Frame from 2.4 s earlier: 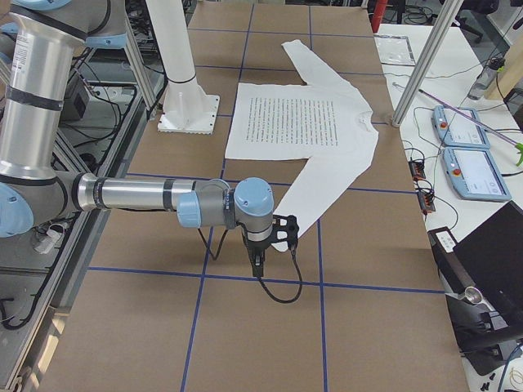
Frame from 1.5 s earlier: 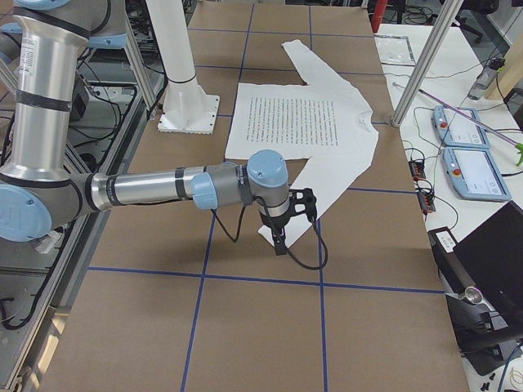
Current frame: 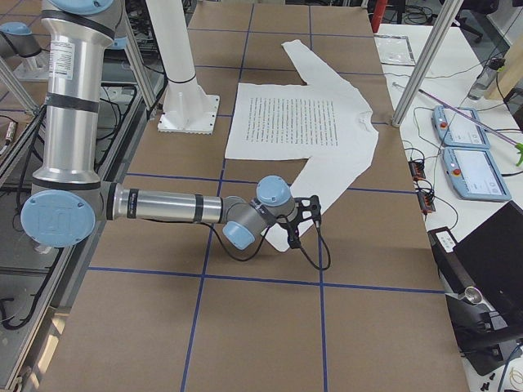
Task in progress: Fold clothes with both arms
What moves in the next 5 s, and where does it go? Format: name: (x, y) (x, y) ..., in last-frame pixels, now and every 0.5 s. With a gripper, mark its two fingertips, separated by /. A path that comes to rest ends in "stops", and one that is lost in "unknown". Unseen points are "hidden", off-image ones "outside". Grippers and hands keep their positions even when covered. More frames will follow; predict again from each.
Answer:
white printed long-sleeve shirt: (309, 132) (309, 132) (309, 132) (309, 132) (309, 131) (308, 130) (308, 128) (307, 124) (305, 120) stops
robot's right gripper: (296, 218)/(298, 243) (288, 229)/(290, 250) (283, 235)/(285, 254) (280, 239)/(282, 254) (281, 244)/(281, 247) (288, 235)/(288, 235) (313, 180)/(313, 181) (328, 116)/(328, 117) (330, 75)/(330, 76) (324, 67)/(324, 68) (323, 60)/(322, 63)

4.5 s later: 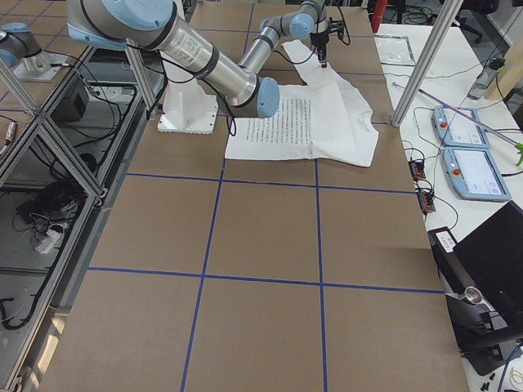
robot's left gripper: outside outside outside outside outside/(294, 1) (299, 14)/(289, 21) (293, 30)/(283, 36) (291, 37)/(281, 43) (290, 39)/(281, 46) (289, 42)/(280, 47) (286, 46)/(283, 47)
robot's right gripper: (325, 68)/(325, 68) (323, 61)/(322, 63) (328, 51)/(326, 62) (347, 64)/(346, 77) (358, 91)/(361, 107) (344, 136)/(353, 154) (333, 153)/(342, 173) stops

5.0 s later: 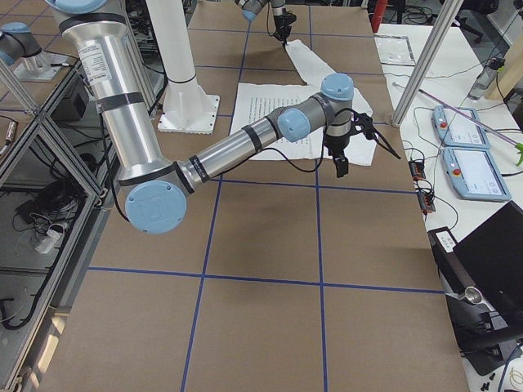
robot's left gripper: (286, 46)/(283, 47) (292, 41)/(292, 41) (326, 27)/(326, 28) (346, 32)/(345, 32) (338, 66)/(338, 66) (320, 98)/(320, 99) (306, 117)/(305, 117) (308, 110)/(299, 116) (321, 88)/(309, 96) (327, 65)/(315, 72) (327, 58)/(315, 65)
robot's right gripper: (332, 156)/(340, 176) (332, 155)/(340, 175) (332, 156)/(340, 176) (333, 156)/(341, 176) (334, 157)/(341, 178) (334, 158)/(341, 179) (334, 158)/(342, 179) (334, 151)/(341, 171) (328, 125)/(334, 143) (323, 112)/(326, 127) (314, 116)/(316, 128)

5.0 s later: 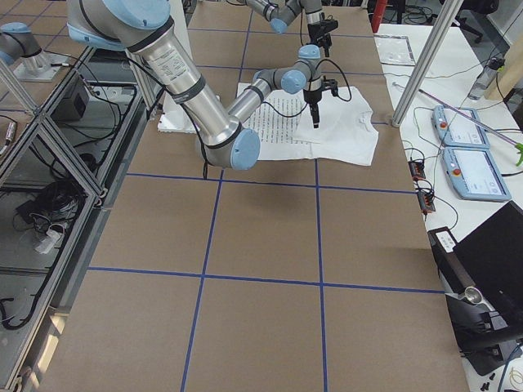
robot's left gripper: (327, 58)/(315, 65) (327, 58)/(315, 65) (326, 59)/(315, 66) (326, 59)/(314, 66) (326, 59)/(314, 65) (314, 55)/(306, 60) (277, 62)/(272, 66) (248, 76)/(246, 80) (244, 83)/(243, 87) stops
robot's right gripper: (313, 117)/(316, 128) (304, 127)/(307, 136) (302, 134)/(305, 143) (302, 141)/(306, 149) (304, 152)/(310, 161) (296, 126)/(299, 139) (274, 120)/(272, 137) (253, 125)/(250, 142) stops

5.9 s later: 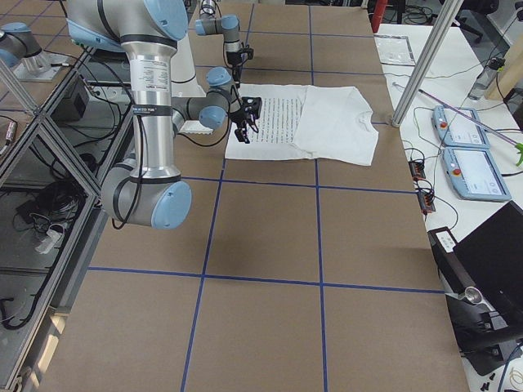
white printed long-sleeve shirt: (302, 124) (302, 123) (301, 123) (301, 122) (301, 122) (301, 122) (301, 121) (292, 117) (290, 115) (295, 117) (301, 119)
robot's left gripper: (239, 87)/(238, 89) (239, 85)/(239, 85) (240, 78)/(240, 78) (243, 75)/(243, 75) (245, 75)/(245, 75) (245, 75)/(245, 75) (245, 75)/(245, 75) (241, 59)/(241, 59) (235, 41)/(235, 41) (261, 42)/(261, 42) (275, 44)/(274, 44)
robot's right gripper: (252, 126)/(249, 143) (250, 128)/(247, 146) (242, 134)/(237, 152) (235, 145)/(231, 157) (231, 150)/(228, 161) (229, 151)/(226, 159) (227, 152)/(227, 152) (219, 127)/(219, 128) (226, 109)/(226, 110) (259, 95)/(259, 96) (289, 101)/(289, 101)

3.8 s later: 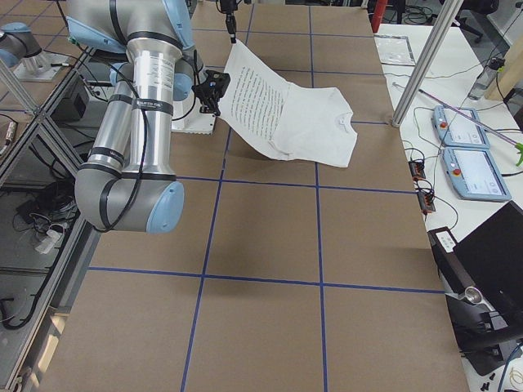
white printed long-sleeve shirt: (287, 114) (293, 116) (299, 118) (303, 120) (305, 122) (308, 123) stops
robot's left gripper: (234, 44)/(234, 44) (247, 43)/(247, 43) (271, 41)/(271, 41) (281, 55)/(281, 55) (302, 55)/(302, 55) (322, 65)/(322, 66) (330, 79)/(330, 79) (329, 81)/(329, 82) (322, 73)/(319, 80) (298, 76)/(294, 83) (291, 81)/(287, 87)
robot's right gripper: (219, 115)/(219, 115) (241, 100)/(241, 101) (279, 98)/(279, 98) (291, 102)/(291, 102) (300, 105)/(300, 106) (326, 118)/(326, 119) (340, 137)/(340, 138) (341, 143)/(341, 145) (341, 137)/(339, 147) (340, 132)/(338, 147) (340, 131)/(338, 146)

